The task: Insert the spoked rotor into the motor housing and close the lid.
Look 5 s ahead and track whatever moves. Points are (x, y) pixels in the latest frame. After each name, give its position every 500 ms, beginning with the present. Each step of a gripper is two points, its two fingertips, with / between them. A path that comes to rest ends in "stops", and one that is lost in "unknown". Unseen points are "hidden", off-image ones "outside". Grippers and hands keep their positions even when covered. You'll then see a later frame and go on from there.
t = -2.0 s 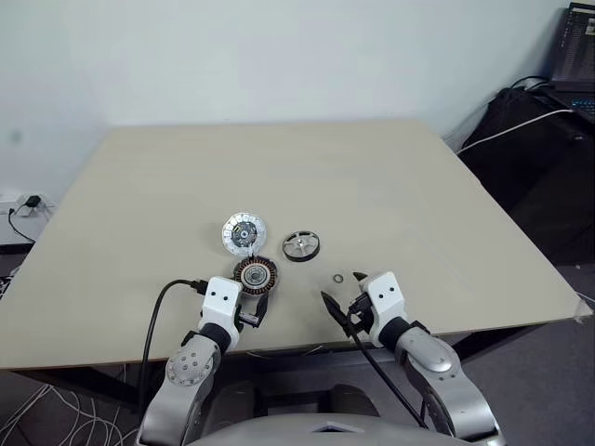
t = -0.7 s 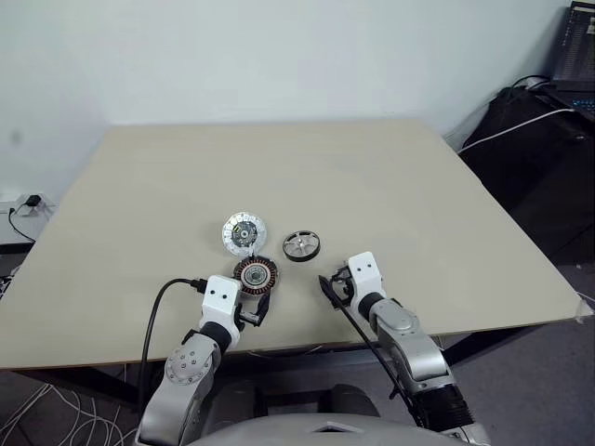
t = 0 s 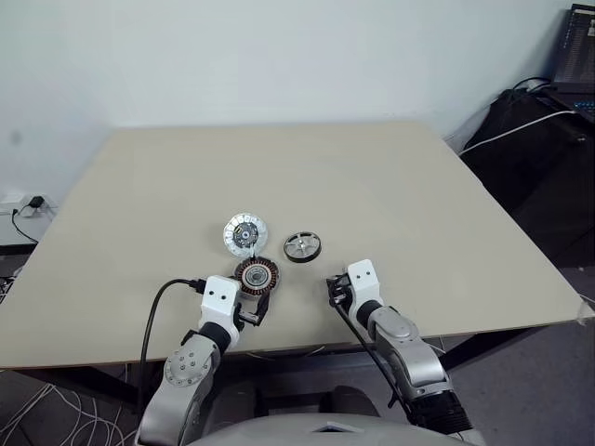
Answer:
small metal ring: (338, 279) (302, 263) (274, 265) (257, 272) (251, 274) stops
left gripper: (235, 275)/(270, 290) (229, 275)/(262, 291) (219, 281)/(254, 295) (215, 286)/(250, 301) (215, 287)/(251, 302) (217, 287)/(252, 301) stops
right gripper: (336, 282)/(341, 277) (299, 266)/(304, 261) (271, 266)/(277, 262) (254, 273)/(260, 269) (248, 276)/(254, 271) stops

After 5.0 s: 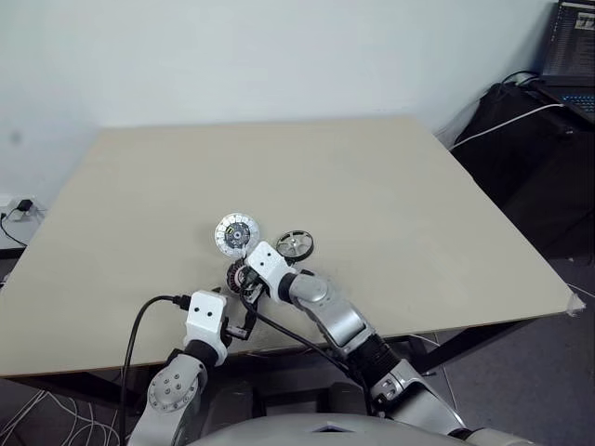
spoked rotor: (295, 245) (295, 245) (295, 245) (295, 245) (295, 245) (295, 245) (295, 245) (294, 245) (284, 247) (258, 258) (248, 269)
right gripper: (246, 277)/(252, 272) (246, 277)/(252, 273) (246, 278)/(252, 273) (247, 269)/(255, 261) (301, 243)/(308, 237) (305, 250)/(311, 244) (299, 249)/(302, 242) (293, 253)/(289, 242) (295, 256)/(293, 251) (271, 268)/(270, 263) (262, 275)/(260, 271)

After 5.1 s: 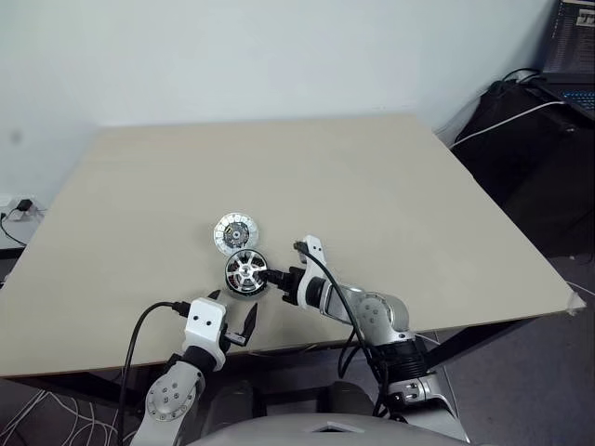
right gripper: (260, 277)/(258, 272) (258, 278)/(257, 273) (257, 277)/(254, 272) (253, 272)/(248, 265) (260, 267)/(256, 259) (247, 276)/(251, 272) (248, 278)/(251, 273) (255, 277)/(256, 270) (258, 279)/(259, 270) (260, 281)/(260, 270) (265, 293)/(260, 260)

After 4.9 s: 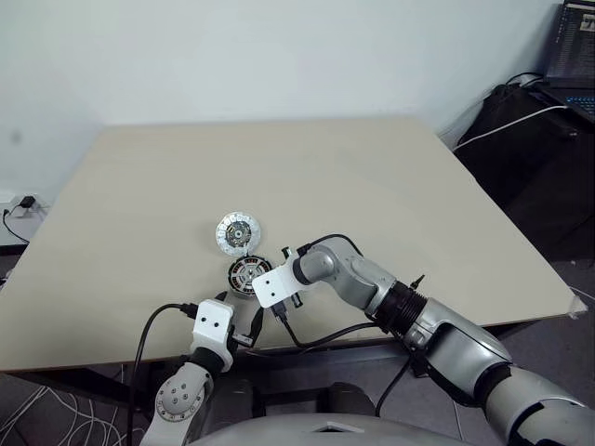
spoked rotor: (250, 275) (266, 271) (301, 273) (297, 272) (295, 267) (293, 266) (292, 266) (289, 266) (287, 266) (287, 266) hidden
motor housing with copper coils: (251, 277) (266, 274) (300, 276) (297, 274) (295, 269) (293, 268) (292, 268) stops
round motor lid: (239, 234) (274, 232) (318, 237) (336, 250) (339, 256) hidden hidden (333, 258) (331, 257) (321, 255) (294, 263)
left gripper: (227, 291)/(263, 305) (230, 285)/(267, 298) (233, 283)/(270, 297) (234, 288)/(271, 301) (231, 291)/(267, 305) (231, 290)/(266, 304) (231, 290)/(266, 303) (232, 287)/(267, 301) (239, 283)/(269, 296) (252, 283)/(260, 287) (252, 283)/(256, 285)
right gripper: (262, 293)/(258, 261) (275, 294)/(268, 257) (308, 297)/(302, 257) (291, 294)/(305, 257) (282, 285)/(307, 254) (280, 271)/(314, 245) (279, 257)/(322, 236) (339, 279)/(392, 265) (352, 288)/(398, 280) (331, 273)/(345, 266) (304, 270)/(312, 265)

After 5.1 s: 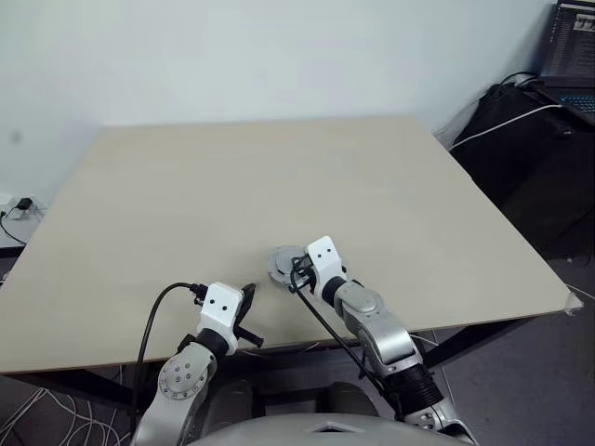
right gripper: (298, 269)/(306, 265) (293, 270)/(301, 262) (289, 271)/(298, 261) stops

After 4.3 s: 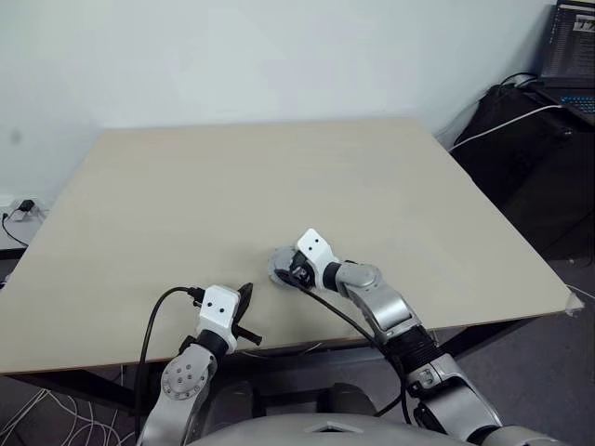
left gripper: (249, 282)/(253, 283) (249, 283)/(253, 284) (249, 283)/(253, 284) (249, 283)/(253, 284) (250, 282)/(254, 283) (256, 242)/(258, 243) (270, 249)/(272, 252) (275, 250)/(277, 253) (277, 252)/(279, 255) stops
right gripper: (285, 270)/(295, 259) (287, 270)/(296, 259) (288, 269)/(298, 258) (289, 269)/(298, 258) (286, 270)/(296, 259) (284, 270)/(293, 259) (283, 270)/(292, 259) (283, 270)/(292, 259) (286, 272)/(296, 261) (294, 272)/(300, 262) (302, 271)/(304, 262)

